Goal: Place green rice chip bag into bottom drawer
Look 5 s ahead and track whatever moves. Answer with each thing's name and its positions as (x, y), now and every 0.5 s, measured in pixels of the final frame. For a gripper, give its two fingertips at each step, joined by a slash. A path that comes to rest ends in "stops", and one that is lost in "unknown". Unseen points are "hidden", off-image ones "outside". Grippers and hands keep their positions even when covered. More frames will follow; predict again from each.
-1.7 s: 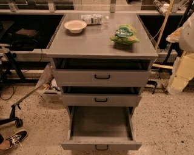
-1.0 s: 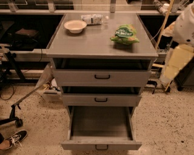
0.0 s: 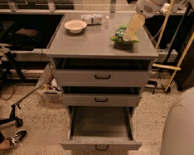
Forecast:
green rice chip bag: (125, 35) (125, 35) (125, 35) (125, 35) (125, 35) (125, 35) (125, 35) (125, 35) (125, 35) (125, 34) (130, 33)
robot gripper with yellow fingers: (125, 40)/(134, 15) (127, 37)/(136, 13) (124, 32)/(133, 10) (119, 29)/(128, 9) (118, 32)/(126, 13) (118, 39)/(125, 19) (117, 46)/(124, 25) (116, 47)/(123, 26) (116, 46)/(121, 29) (116, 44)/(120, 34) (122, 36)/(124, 32)

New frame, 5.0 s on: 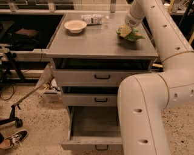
green rice chip bag: (130, 33) (150, 23) (161, 14) (170, 5) (173, 7) (186, 10) (187, 14) (178, 22) (154, 43) (131, 62) (126, 64)
robot gripper with yellow fingers: (122, 36)/(124, 32) (143, 19)/(144, 15) (155, 9)/(157, 6) (164, 2)/(166, 1) (169, 0)/(170, 0) (184, 0)/(185, 0) (186, 1)/(187, 0) (177, 10)/(178, 6) (149, 35)/(151, 29) (124, 56)/(127, 50) (119, 58)/(123, 53)

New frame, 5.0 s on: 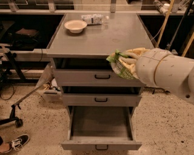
green rice chip bag: (126, 64) (121, 79) (125, 94) (133, 108) (133, 117) (128, 122) (118, 125) (109, 127) (107, 128) (105, 129) (111, 125)
robot gripper with yellow fingers: (119, 58)/(123, 53) (115, 75)/(118, 70) (119, 91)/(122, 87) (127, 107)/(130, 102) (127, 116)/(130, 111) (122, 121)/(125, 116) (112, 124)/(115, 119) (103, 126)/(106, 121) (101, 127)/(104, 122) (99, 128)/(102, 123) (105, 125)/(108, 121)

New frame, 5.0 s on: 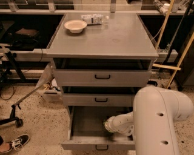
green rice chip bag: (111, 125) (113, 124) (113, 122) (112, 120) (111, 122) (110, 124) stops
robot gripper with yellow fingers: (105, 125)/(108, 121) (107, 124)/(110, 120) (107, 122)/(110, 118) (107, 121)/(110, 117) (105, 125)/(112, 114) (104, 128)/(115, 110) (108, 125)/(122, 106) (112, 123)/(130, 103) (116, 124)/(140, 101) (117, 124)/(142, 100) (119, 123)/(145, 99)

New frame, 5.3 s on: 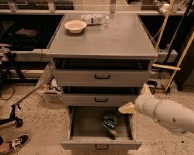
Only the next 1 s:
robot gripper with yellow fingers: (119, 110)/(145, 84) (122, 93)/(155, 67) (133, 71)/(175, 41)

